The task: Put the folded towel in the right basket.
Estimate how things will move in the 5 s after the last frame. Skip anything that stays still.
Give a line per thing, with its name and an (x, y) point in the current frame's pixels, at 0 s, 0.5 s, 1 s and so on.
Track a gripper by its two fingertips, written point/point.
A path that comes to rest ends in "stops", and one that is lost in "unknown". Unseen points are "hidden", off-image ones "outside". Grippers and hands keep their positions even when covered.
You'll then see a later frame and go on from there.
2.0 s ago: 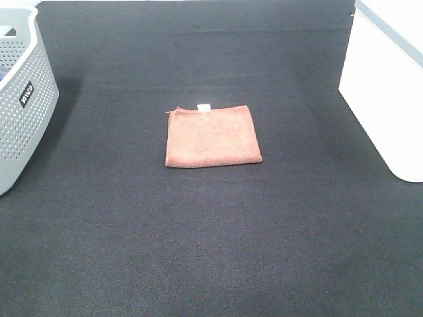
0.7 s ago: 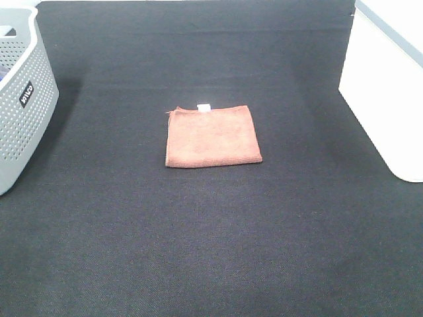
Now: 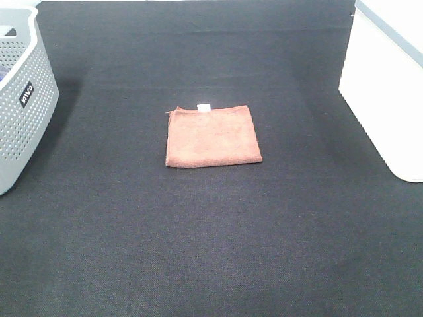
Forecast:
black robot gripper: outside outside outside outside outside outside (367, 22)/(417, 28) (313, 57)/(356, 63) (261, 96)/(297, 101) (242, 117)/(273, 124) (237, 127)/(266, 132)

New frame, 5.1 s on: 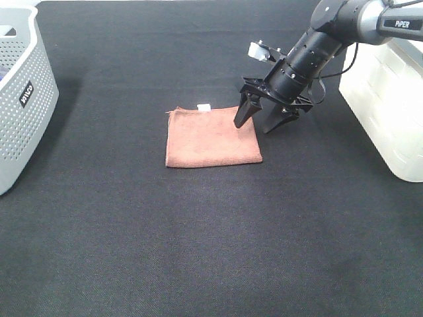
folded orange towel: (212, 137) (212, 137) (212, 137) (219, 126) (269, 88) (327, 50) (377, 17) hidden hidden hidden hidden
black robot gripper: (237, 127)/(265, 133) (237, 136)/(260, 139) (245, 140)/(250, 139) (246, 110)/(251, 109) (269, 55)/(273, 54) outside outside outside outside outside outside

